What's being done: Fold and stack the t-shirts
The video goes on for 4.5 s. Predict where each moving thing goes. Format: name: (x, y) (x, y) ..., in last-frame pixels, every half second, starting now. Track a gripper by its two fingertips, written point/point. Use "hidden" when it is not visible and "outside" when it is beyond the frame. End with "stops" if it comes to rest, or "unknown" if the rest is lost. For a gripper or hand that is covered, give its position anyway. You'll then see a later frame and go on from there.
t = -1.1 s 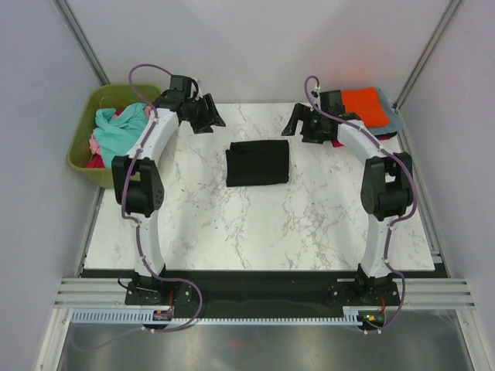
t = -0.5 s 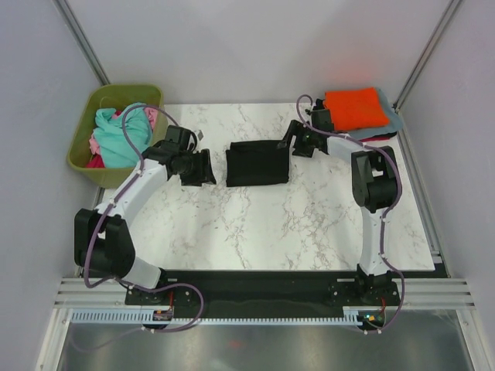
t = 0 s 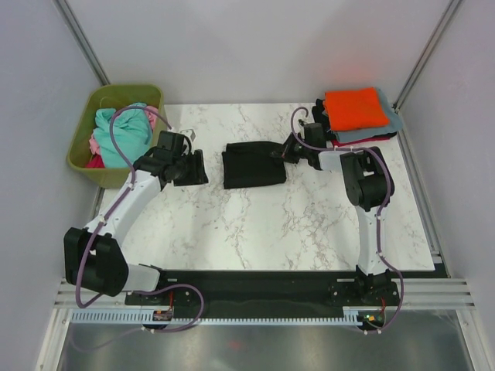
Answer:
folded black t-shirt: (254, 165) (271, 158) (310, 122) (336, 101) (348, 101) (354, 104) (358, 94) (357, 102) stops
robot's left gripper: (194, 182)/(207, 181) (187, 194)/(201, 193) (189, 195)/(202, 195) (190, 197)/(203, 196) (193, 199)/(205, 199) (195, 201)/(207, 201) (196, 202)/(208, 202) (196, 202)/(208, 202) (196, 198)/(208, 199) (192, 193)/(204, 193)
robot's right gripper: (273, 157)/(273, 157) (290, 143)/(290, 143) (324, 99)/(324, 99) (344, 78)/(344, 78) (358, 82)/(358, 82) (374, 88)/(374, 88) (376, 73)/(376, 73) (376, 86)/(398, 89) (412, 59)/(434, 72) (287, 145)/(308, 146)

